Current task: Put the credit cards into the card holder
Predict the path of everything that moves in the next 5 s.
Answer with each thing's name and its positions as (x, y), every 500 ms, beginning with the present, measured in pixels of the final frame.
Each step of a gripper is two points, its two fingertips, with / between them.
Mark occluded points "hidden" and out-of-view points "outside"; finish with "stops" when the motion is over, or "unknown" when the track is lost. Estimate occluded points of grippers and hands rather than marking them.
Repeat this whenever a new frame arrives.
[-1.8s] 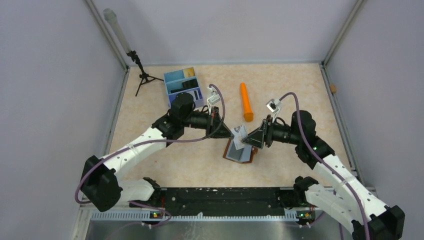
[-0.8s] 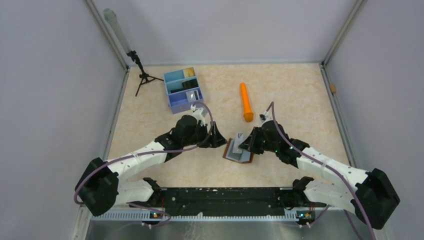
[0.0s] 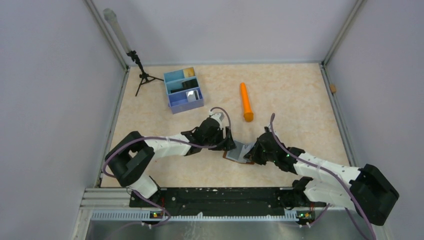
brown leather card holder: (240, 152) (240, 152) (242, 152) (243, 152) (243, 152) (243, 152) (243, 153) (243, 153) (243, 153) (247, 153) (249, 154)
robot's right gripper: (244, 157)/(244, 157) (246, 158)/(246, 158) (248, 158)/(248, 158) (249, 156)/(249, 156) (248, 154)/(248, 155) (248, 155)/(248, 155) (248, 157)/(248, 157) (246, 156)/(246, 156) (245, 154)/(245, 154) (248, 151)/(254, 154) (248, 150)/(258, 151)

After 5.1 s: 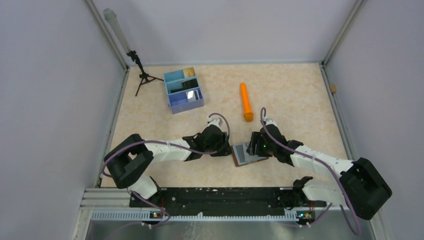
silver card with black stripe: (193, 95) (193, 95) (193, 95) hidden (193, 95) (193, 94) (191, 93) (187, 93) (184, 92) (180, 89) (193, 93)
robot's left gripper: (225, 152)/(232, 152) (231, 153)/(236, 153) (231, 153)/(237, 152) (202, 123)/(219, 121) (177, 101)/(192, 99) (181, 98)/(193, 97) (183, 98)/(191, 97) (184, 97)/(188, 97) (184, 97)/(184, 97) (178, 91)/(178, 91) (179, 81)/(179, 81)
robot's right gripper: (248, 150)/(257, 151) (244, 152)/(249, 152) (241, 153)/(246, 152) (242, 141)/(252, 140) stops

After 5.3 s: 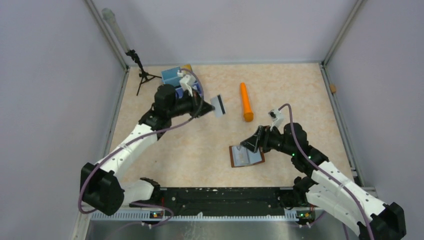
silver card with black stripe: (218, 105) (236, 141) (239, 140) (239, 142) (237, 143) (240, 151) (241, 152) (242, 155) (243, 155) stops
robot's left gripper: (213, 107)/(213, 107) (232, 142)/(232, 142) (235, 138)/(237, 139) (239, 144)/(239, 144) (236, 144)/(236, 144) (242, 153)/(242, 153) (243, 152)/(243, 152) (243, 155)/(243, 155) (245, 155)/(245, 155) (247, 155)/(247, 155) (249, 155)/(249, 155)
robot's right gripper: (241, 142)/(251, 140) (239, 145)/(245, 143) (239, 150)/(239, 150) (239, 152)/(239, 152) (251, 144)/(265, 144) (255, 149)/(269, 150) (258, 152)/(265, 152) (261, 153)/(262, 154) stops

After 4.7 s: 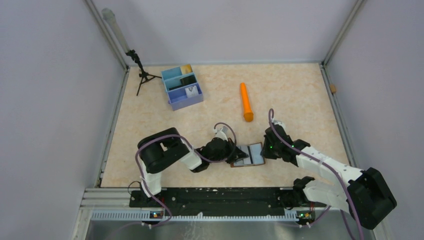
robot's left gripper: (248, 155)/(248, 155) (249, 155)/(249, 155) (248, 156)/(248, 156) (250, 156)/(250, 156) (250, 156)/(251, 155) (246, 153)/(252, 151) (240, 153)/(247, 152) (245, 155)/(248, 155) (249, 154)/(251, 153) (254, 151)/(256, 151) (244, 151)/(252, 150)

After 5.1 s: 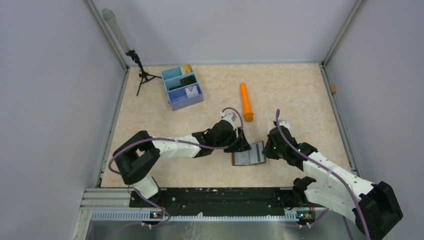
brown leather card holder: (248, 154) (245, 153) (243, 153) (242, 153) (241, 153) (241, 153) (241, 154) (241, 153) (240, 153) (241, 147) hidden
robot's left gripper: (239, 148)/(250, 147) (227, 153)/(236, 152) (231, 154)/(236, 153) (217, 151)/(226, 148) (211, 143)/(224, 141) (220, 145)/(234, 143) (222, 150)/(237, 149) (228, 150)/(236, 150) (231, 150)/(234, 150) (231, 150)/(234, 149) (217, 133)/(235, 132)
robot's right gripper: (263, 152)/(264, 152) (256, 147)/(257, 147) (241, 149)/(247, 148) (229, 150)/(241, 148) (235, 139)/(249, 139) (250, 150)/(259, 151) (241, 155)/(250, 155) (240, 155)/(249, 155) (241, 159)/(247, 161) (242, 159)/(243, 159) (244, 137)/(245, 137)

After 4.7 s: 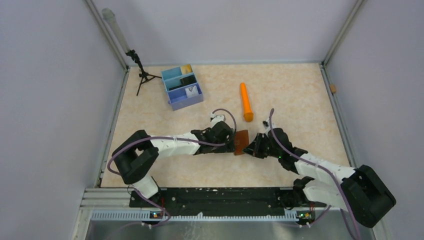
brown leather card holder: (241, 143) hidden hidden hidden (221, 135) (222, 137) stops
robot's left gripper: (219, 148)/(234, 148) (220, 121)/(238, 118) (223, 128)/(238, 124) (231, 131)/(231, 130) (217, 132)/(218, 132) (218, 134)/(218, 134) (220, 136)/(222, 136) (222, 136)/(224, 136) stops
robot's right gripper: (244, 150)/(244, 150) (240, 140)/(240, 139) (234, 141)/(235, 141) (233, 145)/(239, 142) (232, 141)/(249, 135) (228, 144)/(237, 139) (228, 145)/(231, 144) (226, 147)/(228, 147) (227, 144)/(234, 140) (227, 148)/(228, 144) (227, 146)/(227, 145)

